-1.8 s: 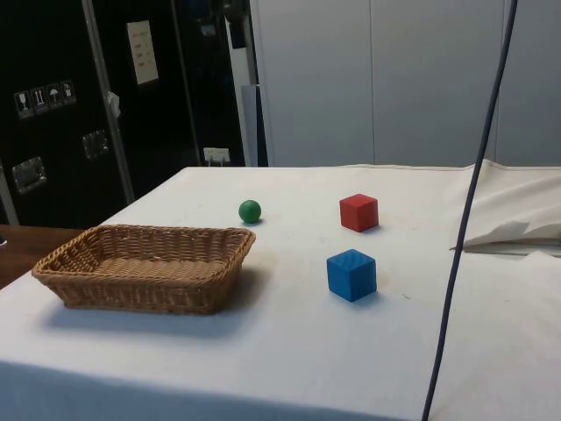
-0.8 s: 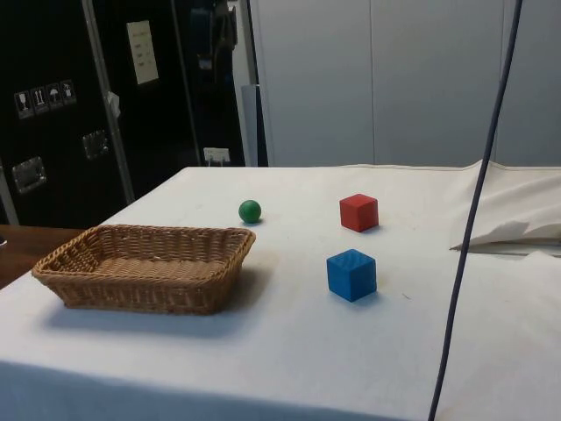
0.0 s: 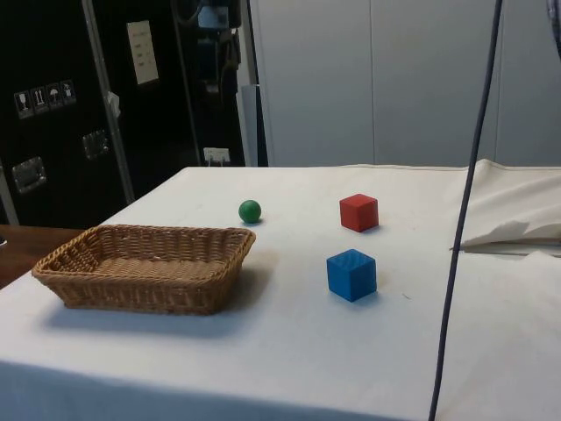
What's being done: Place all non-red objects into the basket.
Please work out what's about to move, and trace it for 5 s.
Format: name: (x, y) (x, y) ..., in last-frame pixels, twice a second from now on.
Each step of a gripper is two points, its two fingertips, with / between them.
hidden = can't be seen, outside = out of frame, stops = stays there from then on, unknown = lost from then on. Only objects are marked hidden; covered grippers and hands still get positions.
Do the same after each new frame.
green ball: (250, 211) (250, 211) (250, 211) (250, 211) (250, 211) (250, 211) (250, 211) (250, 211) (250, 211) (248, 192) (240, 171)
black robot gripper: (216, 108)/(231, 92) (221, 128)/(238, 110) (227, 148)/(245, 129) (233, 169)/(251, 150) (237, 189)/(255, 171) (239, 202)/(257, 184) (241, 215)/(259, 196) (238, 218)/(257, 199) (243, 218)/(254, 204) (241, 199)/(252, 185) (233, 178)/(245, 164)

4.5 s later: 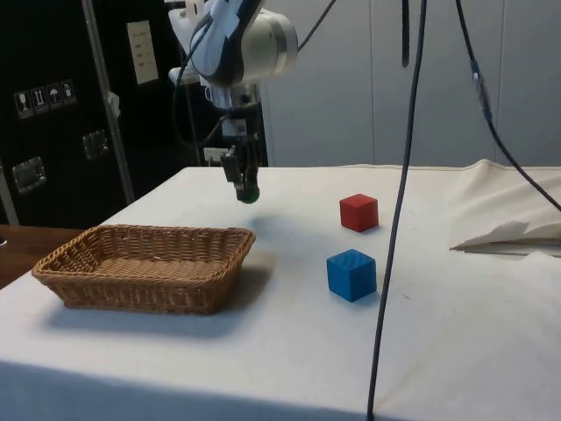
green ball: (248, 192) (240, 171) (232, 150) (219, 131) (200, 125) (181, 134) (164, 151) (146, 179) (133, 214) (135, 245) (136, 256)
black robot gripper: (241, 199)/(252, 185) (233, 178)/(245, 164) (225, 157)/(237, 143) (212, 138)/(225, 123) (191, 131)/(206, 116) (170, 139)/(188, 125) (152, 156)/(171, 142) (131, 185)/(153, 170) (118, 221)/(141, 204) (122, 254)/(143, 236) (117, 265)/(145, 245)

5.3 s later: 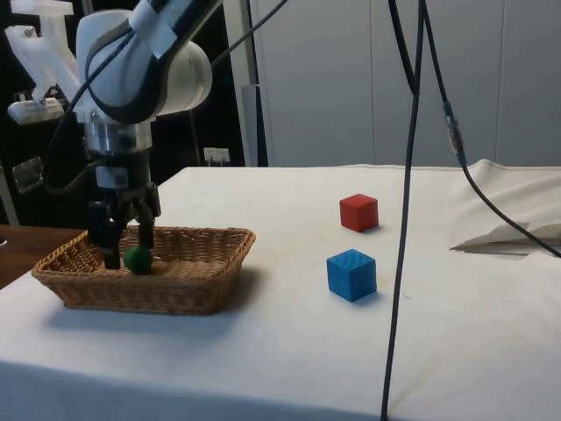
green ball: (138, 259) (141, 257) (149, 253) stops
black robot gripper: (113, 268)/(147, 246) (105, 253)/(141, 232) (99, 225)/(135, 206) (116, 195)/(150, 178) (133, 170)/(165, 156) (154, 149)/(181, 139) (175, 134)/(199, 125) (198, 131)/(218, 122) (227, 122)/(245, 112) (251, 118)/(266, 108) (275, 118)/(287, 105)

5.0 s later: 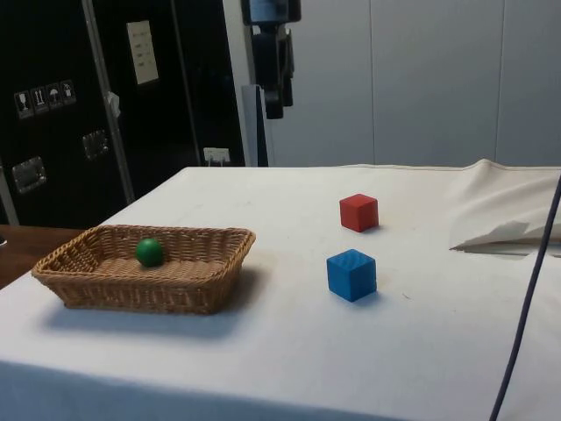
black robot gripper: (275, 118)/(287, 105) (294, 123)/(306, 109) (310, 132)/(324, 117) (326, 143)/(342, 126) (334, 163)/(353, 145) (340, 187)/(363, 168) (342, 220)/(370, 198) (342, 248)/(376, 224) (339, 267)/(378, 243) (332, 279)/(375, 255) (333, 282)/(371, 260)

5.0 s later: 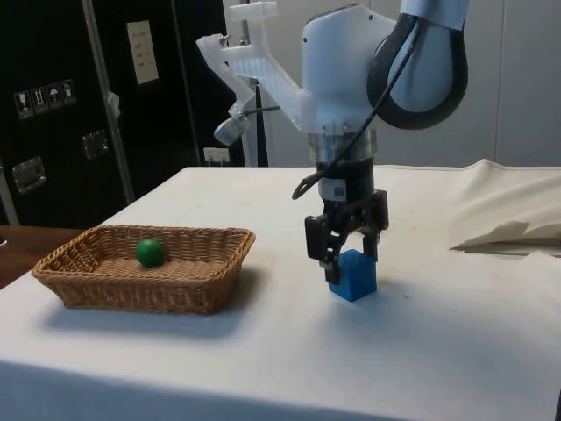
blue cube: (352, 275) (354, 274) (346, 250) (335, 219) (329, 196) (325, 181) (313, 173) (292, 174) (267, 182) (252, 199) (230, 212)
black robot gripper: (333, 282)/(371, 260) (338, 283)/(366, 262) (332, 260)/(358, 239) (322, 228)/(348, 209) (318, 205)/(340, 187) (315, 188)/(333, 172) (305, 180)/(320, 165) (284, 181)/(298, 166) (260, 189)/(274, 173) (245, 207)/(257, 189) (224, 222)/(234, 203)

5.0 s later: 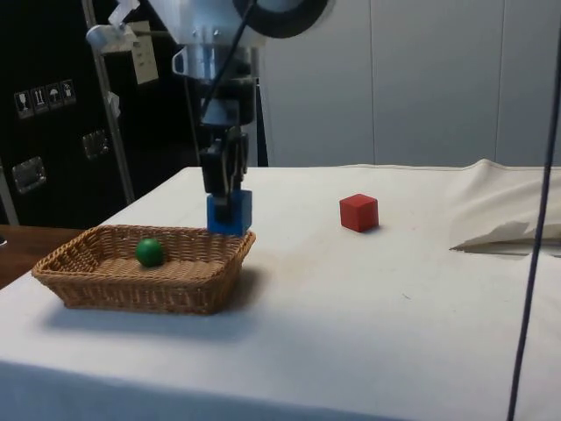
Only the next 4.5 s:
blue cube: (230, 212) (201, 225) (189, 236) (181, 250) (174, 262) (170, 266) stops
black robot gripper: (224, 222)/(234, 203) (194, 234)/(206, 215) (182, 246)/(195, 226) (173, 261)/(187, 240) (166, 275)/(180, 252) (155, 283)/(180, 251) (147, 270)/(175, 242) (143, 234)/(172, 210) (158, 204)/(183, 184) (181, 184)/(203, 167)

